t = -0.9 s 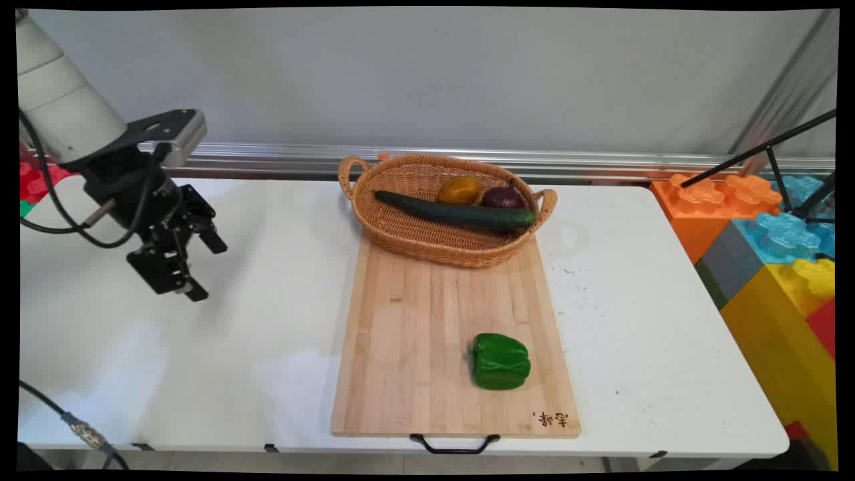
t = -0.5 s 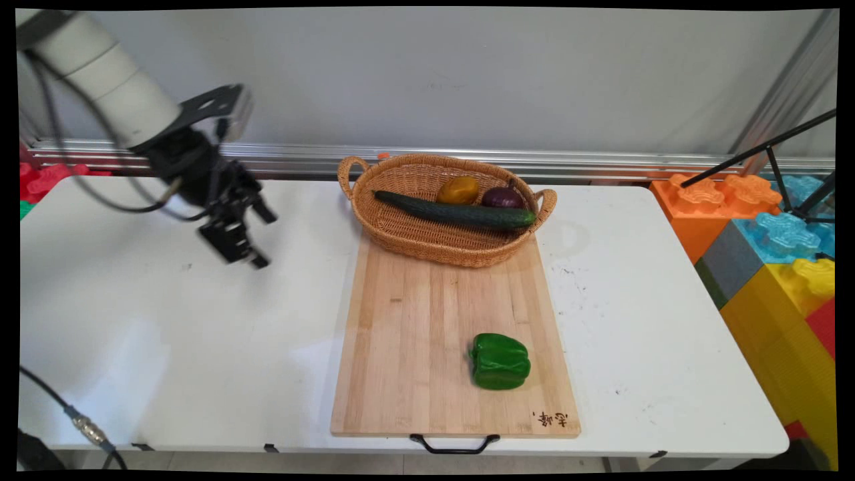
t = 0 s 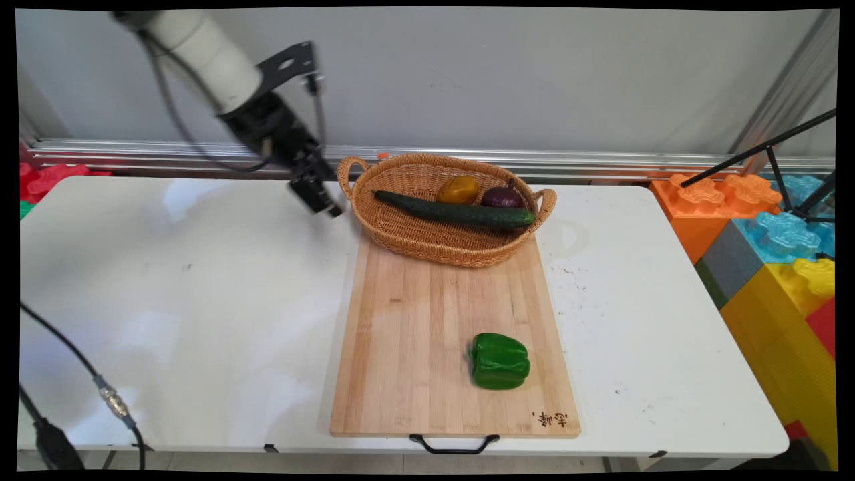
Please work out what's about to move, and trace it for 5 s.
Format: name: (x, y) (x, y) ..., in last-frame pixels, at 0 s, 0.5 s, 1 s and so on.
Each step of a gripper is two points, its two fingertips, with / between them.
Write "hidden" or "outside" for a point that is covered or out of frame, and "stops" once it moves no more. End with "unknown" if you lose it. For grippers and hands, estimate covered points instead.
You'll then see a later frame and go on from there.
yellow-orange potato: (458, 191) (458, 191) (458, 191) (458, 191) (457, 191) (456, 181) (453, 159) (445, 162) (415, 216) (394, 282) (394, 332)
black robot gripper: (337, 212)/(333, 178) (402, 185)/(391, 159) (453, 185)/(440, 161) (470, 193)/(457, 173) (470, 196)/(460, 177) (468, 187)/(458, 169) (466, 166)/(455, 146) (458, 171)/(448, 148) (427, 228)/(422, 200) (402, 298)/(403, 266) (400, 350)/(403, 316)

